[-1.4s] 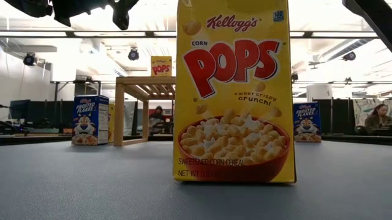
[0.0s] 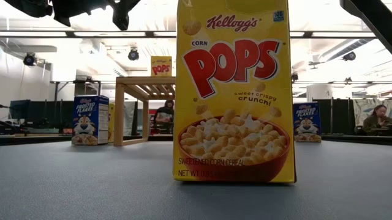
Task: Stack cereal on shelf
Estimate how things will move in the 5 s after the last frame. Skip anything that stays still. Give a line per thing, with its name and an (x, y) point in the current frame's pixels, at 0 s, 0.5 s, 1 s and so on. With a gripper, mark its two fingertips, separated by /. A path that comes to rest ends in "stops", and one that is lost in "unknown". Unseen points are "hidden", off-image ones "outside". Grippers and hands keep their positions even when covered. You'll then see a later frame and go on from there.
robot's right gripper: (240, 61)/(239, 61) (236, 60)/(235, 60) (236, 56)/(235, 55) (242, 38)/(243, 37) (251, 27)/(252, 30) (261, 28)/(262, 30) (287, 66)/(290, 63) (302, 97)/(303, 93) (296, 98)/(299, 96) (296, 108)/(300, 106) (298, 113)/(302, 111)

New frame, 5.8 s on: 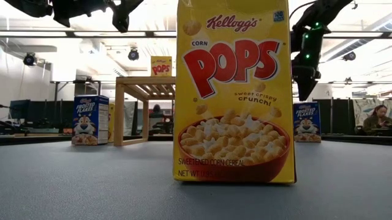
robot's left gripper: outside outside outside outside (145, 5)/outside (146, 9)/outside (116, 44)/(121, 36) (96, 61)/(100, 56) (94, 63)/(98, 58) (93, 60)/(97, 55) (88, 76)/(91, 72)
robot's right gripper: (298, 102)/(301, 102) (295, 108)/(300, 107) (292, 84)/(297, 84) (288, 54)/(293, 57) (281, 35)/(283, 40) (275, 32)/(279, 34) (273, 26)/(276, 29) (272, 24)/(274, 27) (272, 24)/(274, 27) (272, 37)/(275, 39) (268, 34)/(271, 35)

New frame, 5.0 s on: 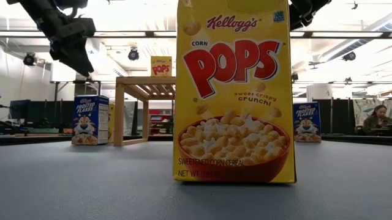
blue Frosted Flakes box: (91, 120) (91, 120) (91, 120) (91, 120) (91, 120) (91, 120) (90, 120) (89, 120) (99, 90) (109, 60) (134, 49)
robot's left gripper: (88, 76)/(91, 72) (93, 69)/(96, 64) (94, 86)/(91, 85) (100, 88)/(94, 90) (100, 90)/(91, 92) (99, 99)/(89, 99) (94, 109)/(84, 108) (92, 108)/(86, 108) (96, 91)/(94, 90) (108, 53)/(107, 51) (133, 37)/(132, 35)
robot's right gripper: (268, 34)/(271, 35) (266, 32)/(270, 34) (266, 32)/(269, 34) (266, 32)/(269, 34) (266, 33)/(269, 34) (267, 36)/(270, 37) (267, 37)/(269, 39) (262, 30)/(265, 32) (261, 29)/(265, 30) (261, 29)/(264, 30) (259, 26)/(262, 28)

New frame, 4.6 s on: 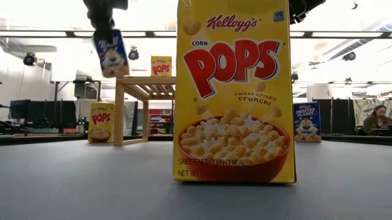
blue Frosted Flakes box: (111, 54) (140, 48) (157, 44) (166, 41) (168, 41) (168, 41) (168, 40) (168, 40) (168, 40) (169, 41) (172, 44)
robot's left gripper: (112, 45)/(111, 43) (138, 41)/(137, 38) (156, 36)/(155, 33) (167, 34)/(165, 30) (167, 35)/(165, 32) (167, 34)/(165, 30) (167, 34)/(165, 30) (167, 34)/(165, 30) (167, 34)/(165, 30) (166, 36)/(164, 29) (156, 27)/(153, 21)
robot's right gripper: (261, 29)/(264, 30) (255, 21)/(257, 25) (217, 26)/(219, 31) (185, 36)/(188, 39) (164, 40)/(169, 47) (163, 45)/(168, 52) (163, 45)/(168, 52) (162, 44)/(165, 50) (162, 43)/(164, 47) (162, 44)/(163, 47) (165, 47)/(167, 50)

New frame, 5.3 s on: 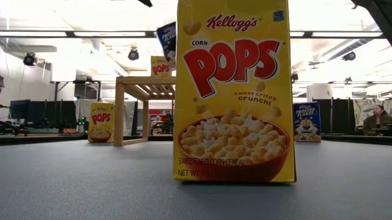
blue Frosted Flakes box: (174, 46) (180, 58) hidden hidden hidden hidden hidden hidden hidden hidden hidden
robot's left gripper: (149, 6)/outside outside (137, 4)/outside (144, 17)/(145, 10) (149, 21)/(150, 14) (149, 21)/(150, 14) (149, 21)/(150, 14) (149, 21)/(151, 14) (149, 21)/(151, 14) (147, 16)/(149, 8) (146, 30)/(149, 21)
robot's right gripper: (169, 49)/(170, 52) (173, 59)/(174, 61) (181, 51)/(183, 54) (185, 62)/(188, 63) (183, 69)/(186, 70) (182, 67)/(186, 70) (177, 60)/(182, 63) (179, 58)/(184, 61) (188, 52)/(191, 55) (192, 50)/(194, 52) (188, 60)/(190, 62)

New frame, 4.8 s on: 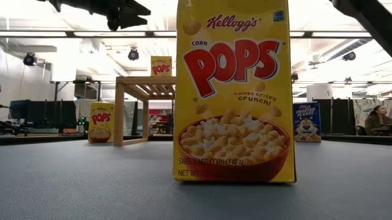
robot's left gripper: (147, 22)/(149, 14) (147, 37)/(149, 27) (146, 41)/(149, 31) (147, 38)/(149, 27) stops
robot's right gripper: (189, 59)/(191, 61) (187, 60)/(188, 61) (190, 60)/(190, 60) (192, 61)/(192, 61) (192, 62)/(192, 62) (192, 63)/(192, 63) (189, 66)/(189, 66) (190, 62)/(190, 62) (189, 61)/(190, 61) (191, 54)/(191, 55) (195, 39)/(196, 40)

